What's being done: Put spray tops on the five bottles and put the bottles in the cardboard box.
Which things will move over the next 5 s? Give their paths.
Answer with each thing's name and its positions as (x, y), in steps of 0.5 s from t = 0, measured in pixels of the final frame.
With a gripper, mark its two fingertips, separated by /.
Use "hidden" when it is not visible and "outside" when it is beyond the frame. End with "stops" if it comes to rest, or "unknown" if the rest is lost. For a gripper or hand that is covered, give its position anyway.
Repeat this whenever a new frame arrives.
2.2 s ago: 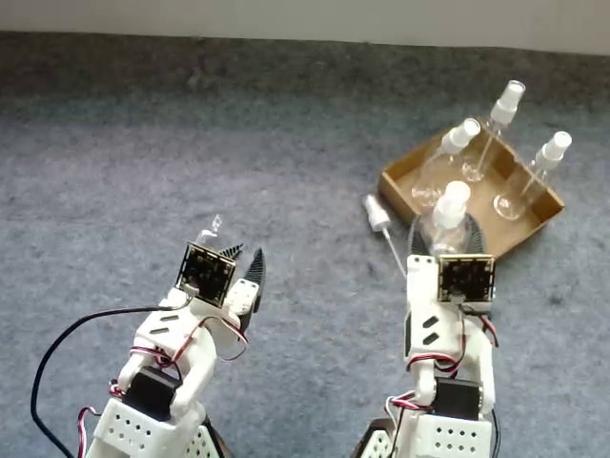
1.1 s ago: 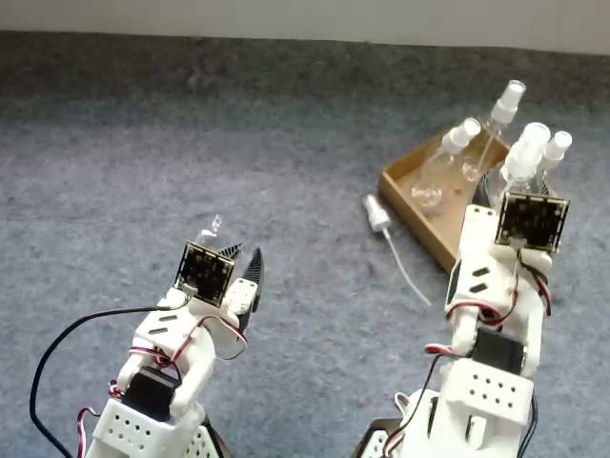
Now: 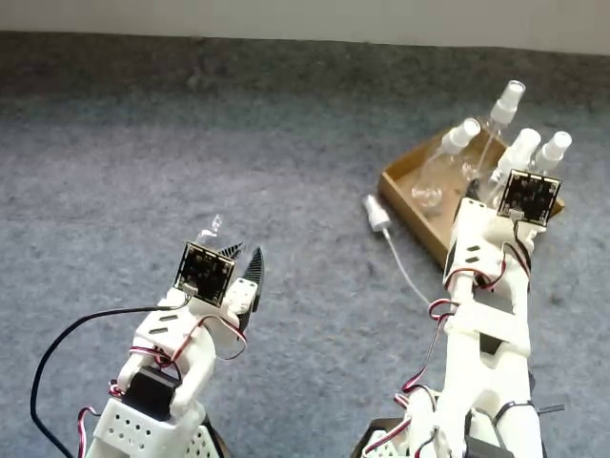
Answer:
clear bottle with white spray top: (498, 179) (469, 177) (384, 192) (327, 223) (319, 240) (311, 258) (302, 256) (304, 258) (307, 258) stops
left gripper: (242, 243)/(258, 247) (256, 254)/(272, 259) (282, 273)/(296, 281) (294, 278)/(308, 288) (283, 264)/(298, 273) (273, 249)/(289, 258) (297, 291)/(311, 300) (306, 295)/(320, 306) (300, 284)/(316, 294) stops
right gripper: (476, 178)/(524, 187) (443, 173)/(495, 177) (354, 187)/(406, 179) (298, 219)/(349, 204) (285, 228)/(340, 211) (272, 238)/(331, 219) (267, 247)/(314, 224) (268, 247)/(311, 224) (271, 241)/(311, 219) (271, 241)/(312, 216) (273, 239)/(315, 214)

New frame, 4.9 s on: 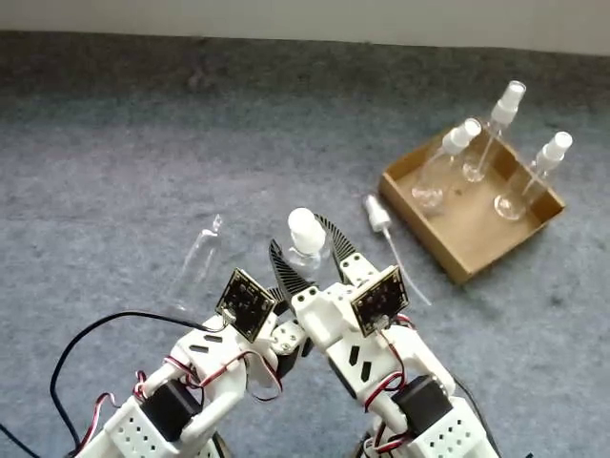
clear bottle with white spray top: (310, 255) (311, 254) (314, 251) (315, 251) (322, 250) (338, 254) (360, 256) (376, 242) (395, 228) (395, 239) (466, 219)
left gripper: (300, 283)/(316, 293) (300, 283)/(316, 293) (303, 285)/(318, 295) (302, 281)/(322, 281) (291, 275)/(309, 280) (262, 254)/(278, 259) (229, 228)/(243, 229) stops
right gripper: (273, 239)/(315, 214) (274, 239)/(316, 213) (277, 240)/(321, 210) (279, 236)/(323, 206) (283, 235)/(327, 206) (296, 237)/(340, 211) (319, 237)/(364, 216) (341, 228)/(388, 213) (368, 218)/(417, 211) (373, 229)/(421, 222) (445, 204)/(496, 207)

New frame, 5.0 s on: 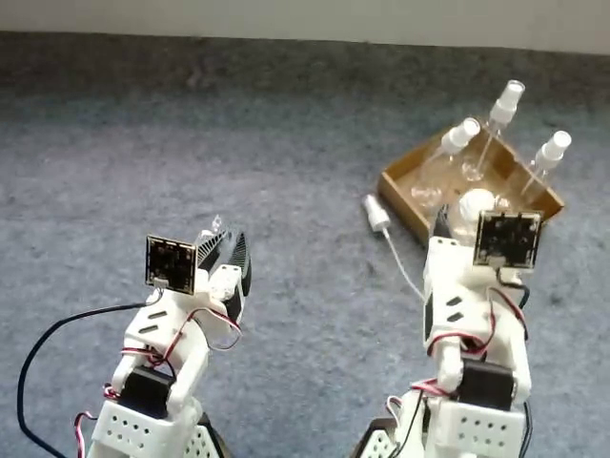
clear bottle with white spray top: (466, 219) (478, 206) (491, 193) (488, 193) (486, 193) (491, 187) (495, 180) (496, 177) (495, 177) (490, 180) (486, 183)
right gripper: (445, 204)/(496, 207) (459, 199)/(508, 204) (473, 194)/(519, 201) (470, 190)/(516, 199) (469, 187)/(514, 197) (472, 178)/(517, 190) (476, 170)/(521, 183) (477, 166)/(522, 179) (477, 163)/(520, 177) (471, 166)/(515, 181) (466, 170)/(510, 184)

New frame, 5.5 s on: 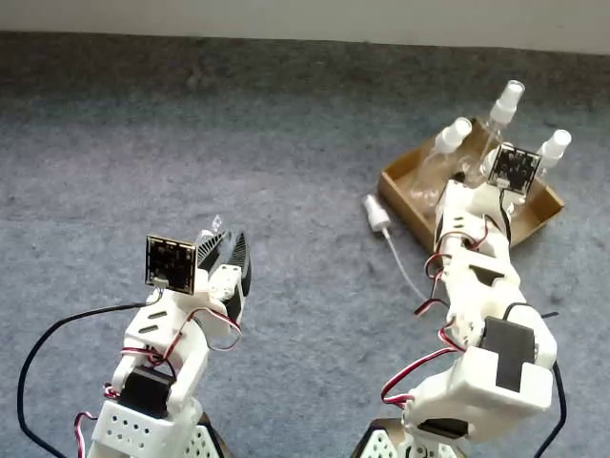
right gripper: (460, 173)/(504, 187) (459, 174)/(511, 190) (460, 175)/(526, 196) (460, 175)/(526, 196) (460, 175)/(526, 196) (460, 175)/(526, 196) (460, 174)/(526, 195) (460, 172)/(523, 189) (461, 170)/(523, 184) (462, 167)/(525, 179) (469, 153)/(526, 163)

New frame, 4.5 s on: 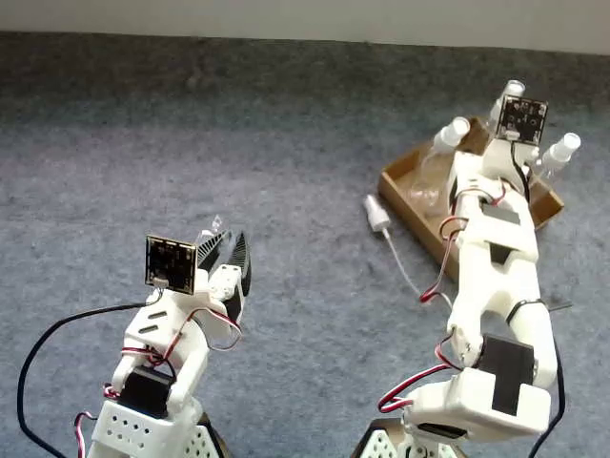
left gripper: (229, 230)/(242, 231) (229, 230)/(242, 231) (228, 230)/(242, 231) (203, 226)/(217, 225) (146, 219)/(161, 215) (67, 231)/(81, 223) (30, 259)/(42, 248) (40, 256)/(51, 248) (42, 258)/(55, 250) (43, 259)/(55, 251) (48, 258)/(60, 251)
right gripper: (462, 167)/(525, 179) (469, 153)/(526, 163) (482, 136)/(537, 150) (459, 140)/(515, 147) (361, 186)/(413, 172) (259, 243)/(301, 212) (212, 269)/(252, 250) (201, 262)/(250, 272) (189, 271)/(236, 283) (176, 267)/(224, 283) (200, 274)/(246, 280)

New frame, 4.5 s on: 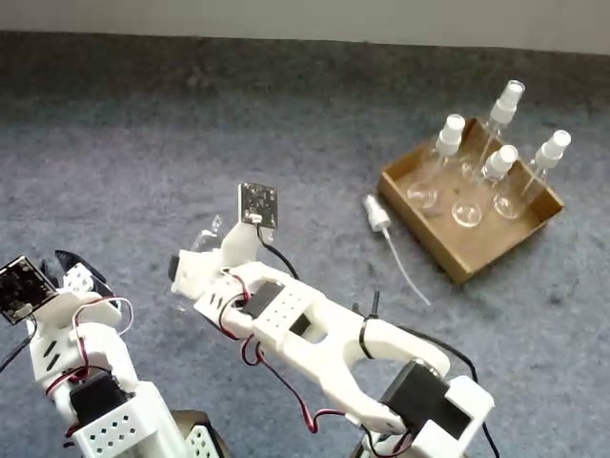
clear bottle without top: (195, 266) (196, 265) (197, 264) (198, 262) (197, 262) (196, 262) (195, 261) (210, 265) (243, 281) (306, 279) (336, 294)
left gripper: (43, 259)/(55, 251) (48, 258)/(60, 251) (54, 258)/(65, 250) (59, 258)/(71, 250) (59, 258)/(71, 250) (59, 258)/(71, 250) (59, 258)/(71, 250) (64, 256)/(76, 249) stops
right gripper: (176, 267)/(224, 283) (200, 274)/(246, 280) (223, 281)/(268, 276) (246, 287)/(290, 273) (220, 276)/(264, 269) (193, 266)/(239, 265) (180, 261)/(223, 267) (202, 248)/(235, 260) (235, 256)/(266, 266) (285, 267)/(314, 259) (311, 245)/(344, 228)

